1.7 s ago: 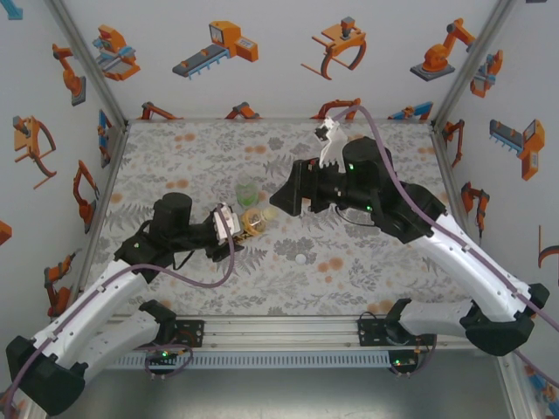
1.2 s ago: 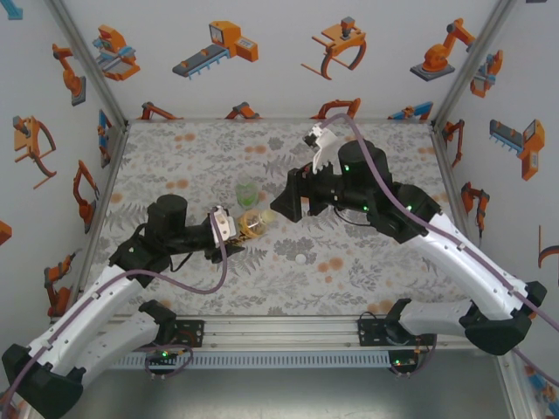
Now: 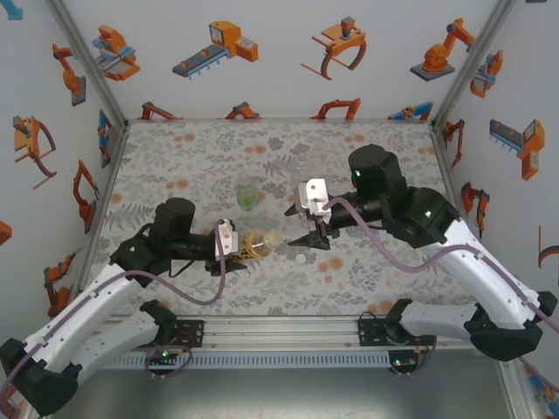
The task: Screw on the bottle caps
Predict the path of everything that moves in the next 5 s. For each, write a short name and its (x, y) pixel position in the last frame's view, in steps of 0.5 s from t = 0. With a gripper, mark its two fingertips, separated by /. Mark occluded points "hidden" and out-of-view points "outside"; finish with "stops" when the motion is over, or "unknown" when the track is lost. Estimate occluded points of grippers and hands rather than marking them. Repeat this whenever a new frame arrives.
yellow-labelled bottle: (252, 246) (252, 245) (252, 245) (249, 243) (242, 240) (244, 237) (248, 237) (252, 244) (252, 245) (247, 243) (239, 240)
robot's left gripper: (252, 243)/(252, 263) (251, 243)/(252, 263) (251, 241)/(251, 261) (248, 239)/(249, 259) (239, 234)/(242, 254) (243, 230)/(246, 250) (246, 231)/(249, 251) (252, 240)/(253, 261) (252, 242)/(253, 262) (246, 241)/(248, 261) (235, 235)/(240, 254)
robot's right gripper: (283, 239)/(279, 213) (273, 247)/(268, 226) (269, 242)/(266, 227) (265, 237)/(264, 223) (258, 214)/(265, 211) (259, 210)/(271, 212) (266, 223)/(273, 206) (273, 246)/(268, 222) (270, 247)/(265, 232) (261, 234)/(263, 222) (257, 212)/(264, 212)

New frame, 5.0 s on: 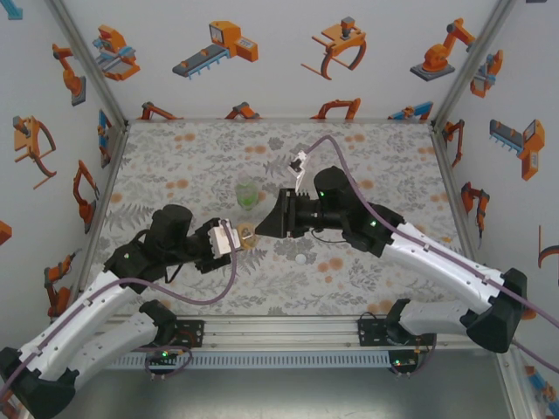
yellow-labelled bottle: (239, 240) (243, 239) (246, 238) (249, 241) (251, 244) (250, 244) (246, 243) (243, 241) (244, 239) stops
robot's left gripper: (235, 235)/(240, 254) (240, 227)/(245, 247) (244, 230)/(248, 250) (249, 238)/(251, 258) (250, 241)/(251, 261) (249, 242)/(250, 262) (242, 240)/(244, 259) (238, 239)/(241, 259) (243, 231)/(247, 251) stops
robot's right gripper: (257, 212)/(264, 212) (253, 213)/(266, 211) (265, 229)/(271, 205) (273, 248)/(267, 223) (269, 249)/(263, 231) (265, 246)/(262, 231) (257, 225)/(262, 216) (259, 216)/(267, 216) (257, 214)/(271, 210) (262, 220)/(271, 198) (269, 236)/(266, 207)

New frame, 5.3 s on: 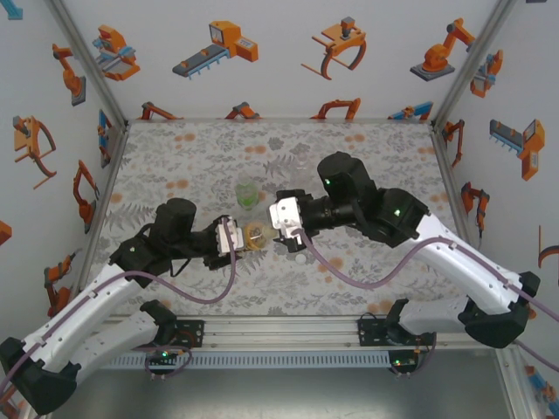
robot's right gripper: (266, 241)/(261, 214) (264, 246)/(258, 225) (263, 242)/(259, 228) (258, 231)/(260, 218) (260, 211)/(268, 211) (260, 209)/(273, 205) (267, 245)/(267, 219) (268, 251)/(261, 229) (267, 254)/(260, 236) (266, 252)/(260, 237) (262, 249)/(258, 234)

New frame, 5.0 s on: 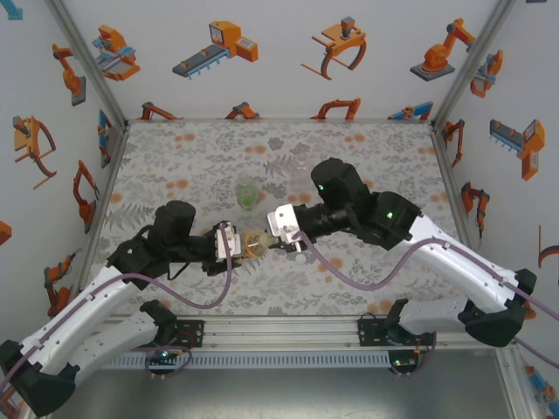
robot's left gripper: (247, 241)/(248, 262) (243, 239)/(246, 259) (242, 237)/(245, 257) (244, 234)/(247, 254) (246, 237)/(248, 257) (246, 239)/(248, 259) (246, 239)/(248, 259) (244, 239)/(246, 259) (241, 238)/(244, 257) (237, 238)/(240, 258) (241, 231)/(245, 251)
robot's right gripper: (262, 249)/(258, 234) (253, 226)/(257, 215) (259, 208)/(266, 208) (254, 214)/(266, 197) (261, 250)/(256, 228) (258, 248)/(254, 230) (258, 246)/(254, 231) (253, 239)/(253, 225) (253, 223)/(260, 216) (253, 219)/(261, 218) (251, 218)/(264, 213)

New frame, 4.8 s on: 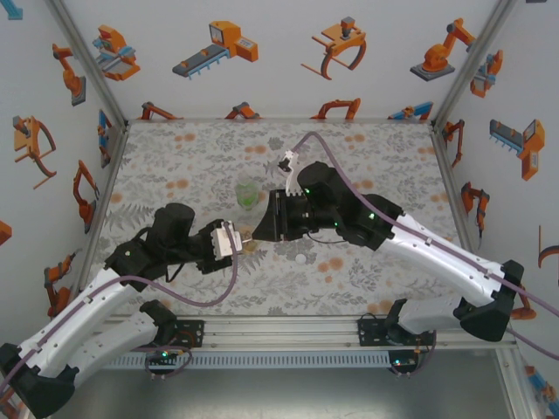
robot's right gripper: (253, 217)/(263, 216) (257, 230)/(266, 212) (265, 244)/(260, 218) (259, 250)/(251, 230) (257, 248)/(251, 234) (250, 242)/(250, 228) (249, 218)/(258, 213) (253, 210)/(262, 210) (245, 213)/(259, 214) stops

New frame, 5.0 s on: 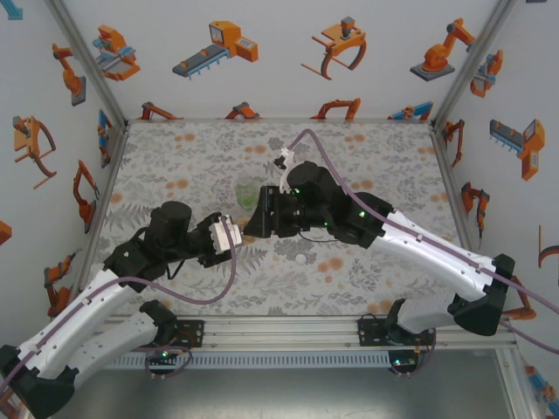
yellow-labelled bottle: (239, 235) (240, 234) (240, 234) (240, 234) (241, 234) (248, 230) (281, 212) (324, 186) (346, 172) (352, 175) (355, 175)
robot's left gripper: (237, 228)/(242, 247) (238, 227)/(243, 246) (238, 227)/(243, 246) (238, 227)/(243, 246) (238, 227)/(243, 246) (235, 216)/(245, 252) (235, 215)/(245, 251) (231, 209)/(245, 243) (220, 196)/(241, 224) stops
robot's right gripper: (246, 212)/(260, 212) (248, 209)/(261, 209) (250, 209)/(262, 209) (250, 207)/(263, 207) (251, 206)/(261, 206) (255, 203)/(265, 202) (299, 177)/(311, 177) (336, 153)/(349, 153) (351, 130)/(362, 130) (354, 140)/(365, 140) (351, 142)/(368, 142)

